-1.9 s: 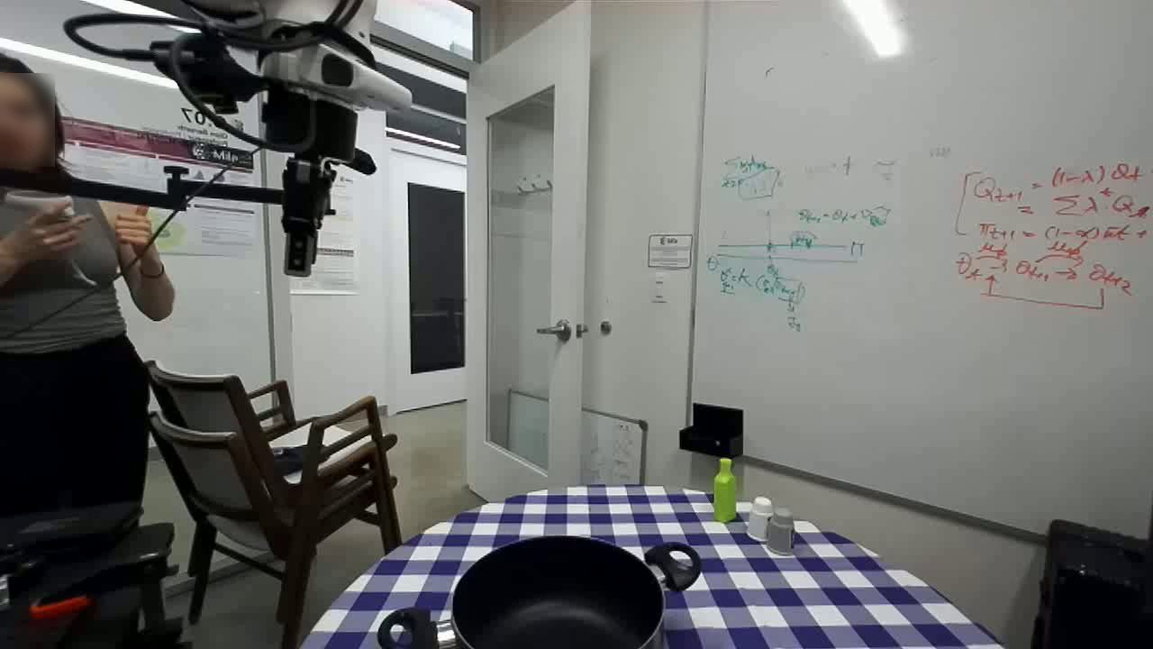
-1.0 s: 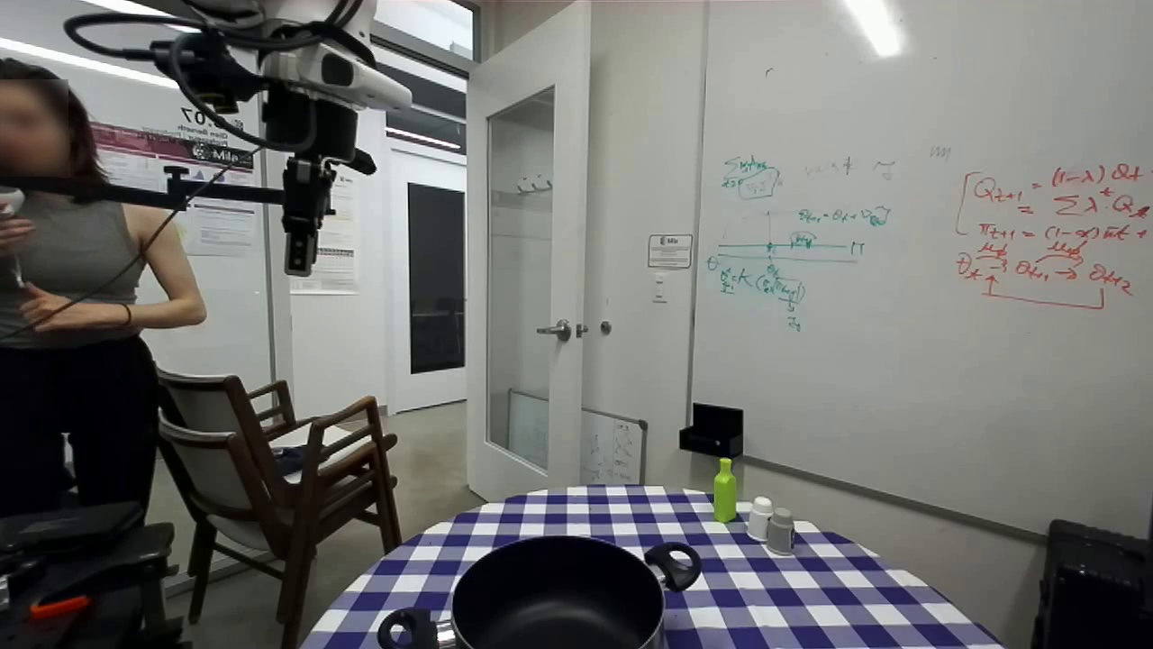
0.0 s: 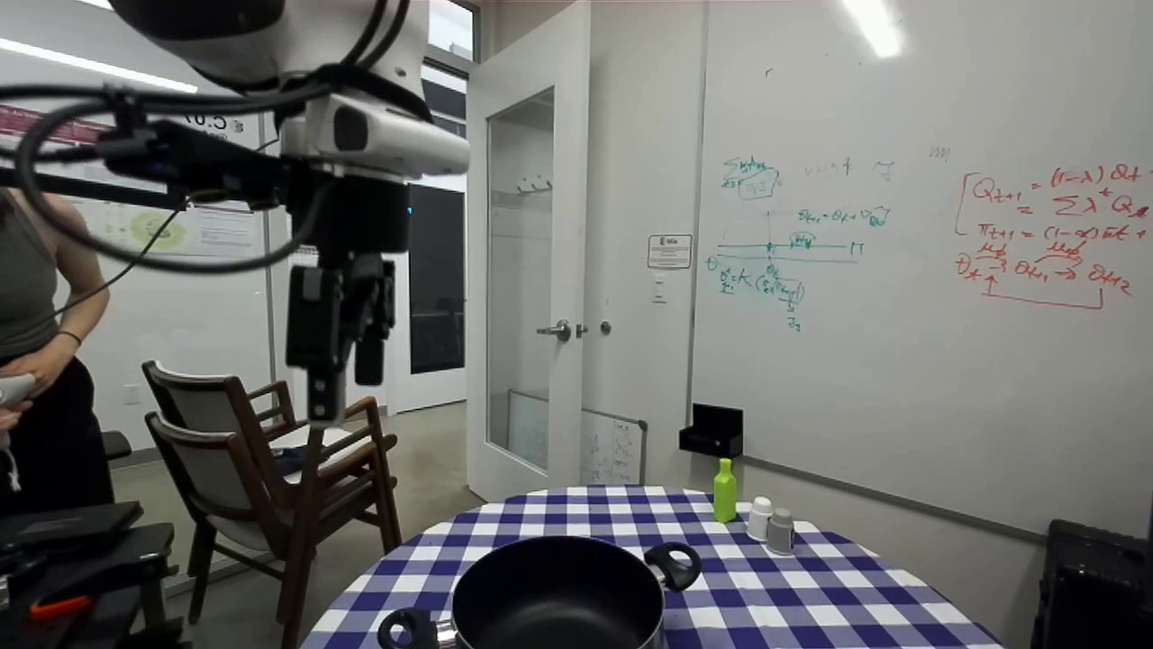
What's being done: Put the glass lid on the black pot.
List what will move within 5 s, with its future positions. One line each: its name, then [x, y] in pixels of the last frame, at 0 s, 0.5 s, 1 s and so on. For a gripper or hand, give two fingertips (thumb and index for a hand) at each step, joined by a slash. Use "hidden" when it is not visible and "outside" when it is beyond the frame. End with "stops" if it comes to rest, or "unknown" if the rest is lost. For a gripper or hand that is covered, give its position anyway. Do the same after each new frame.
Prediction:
hand on the right: [16, 362]/[2, 375] [16, 404]/[3, 415] [16, 445]/[4, 454] [20, 447]/[7, 456] [23, 449]/[10, 458] [25, 450]/[12, 459] [26, 450]/[14, 459] [28, 450]/[15, 460] [31, 448]/[17, 459] [46, 417]/[34, 432] [65, 382]/[53, 401]
gripper: [326, 418]/[366, 383] [412, 622]/[454, 535] outside outside outside outside outside outside outside outside outside

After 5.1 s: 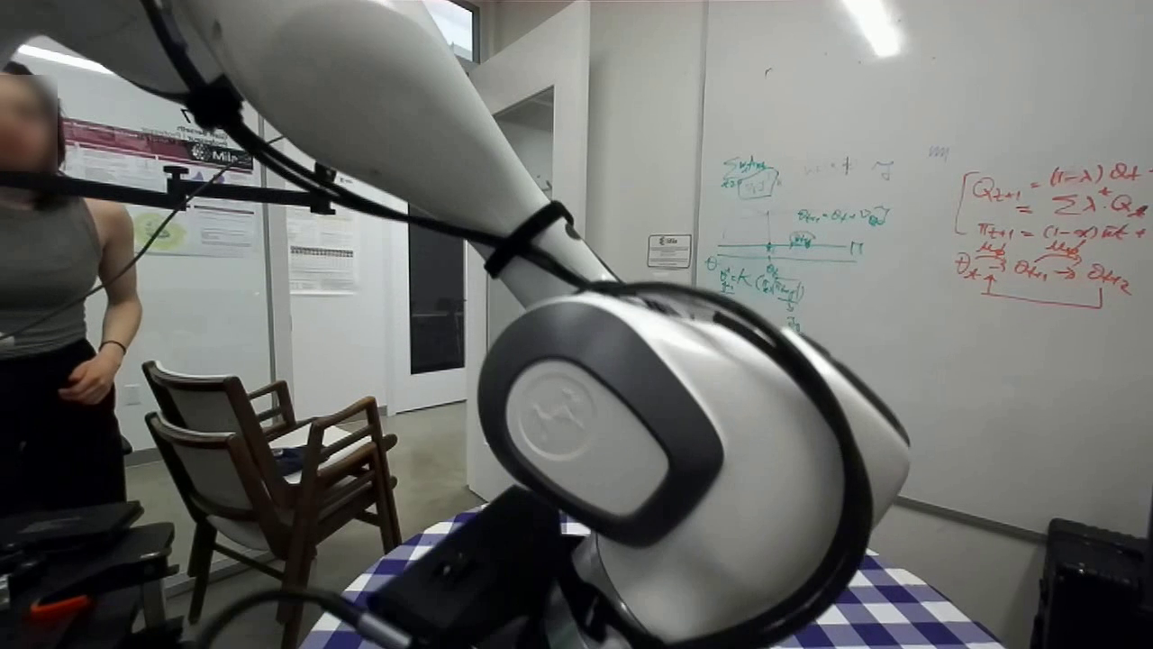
glass lid with black knob: hidden [514, 630] [553, 476] [556, 507] [556, 544] [553, 569] [561, 580] [559, 588] [555, 592] stops
hand on the left: outside [125, 354]/[140, 361] [157, 388]/[168, 395] [147, 411]/[159, 417] [137, 420]/[150, 425] [136, 425]/[149, 432] [127, 430]/[140, 436] [116, 434]/[129, 440] [112, 439]/[126, 446] [108, 433]/[123, 442] [102, 340]/[119, 355]
hand on the right: [72, 373]/[59, 393] [126, 325]/[121, 337] [175, 326]/[160, 337] [176, 329]/[161, 340] [179, 334]/[164, 345] [180, 335]/[165, 348] [177, 336]/[162, 349] [174, 338]/[158, 351] [170, 340]/[155, 353] [171, 339]/[157, 352] [181, 298]/[163, 312]
gripper: outside [469, 616]/[498, 574] [534, 453]/[534, 435] [542, 489]/[539, 469] [543, 526]/[541, 504] [538, 547]/[538, 525] [553, 559]/[554, 537] [544, 570]/[545, 547] [541, 576]/[543, 553] [541, 579]/[543, 556] [553, 543]/[556, 505]

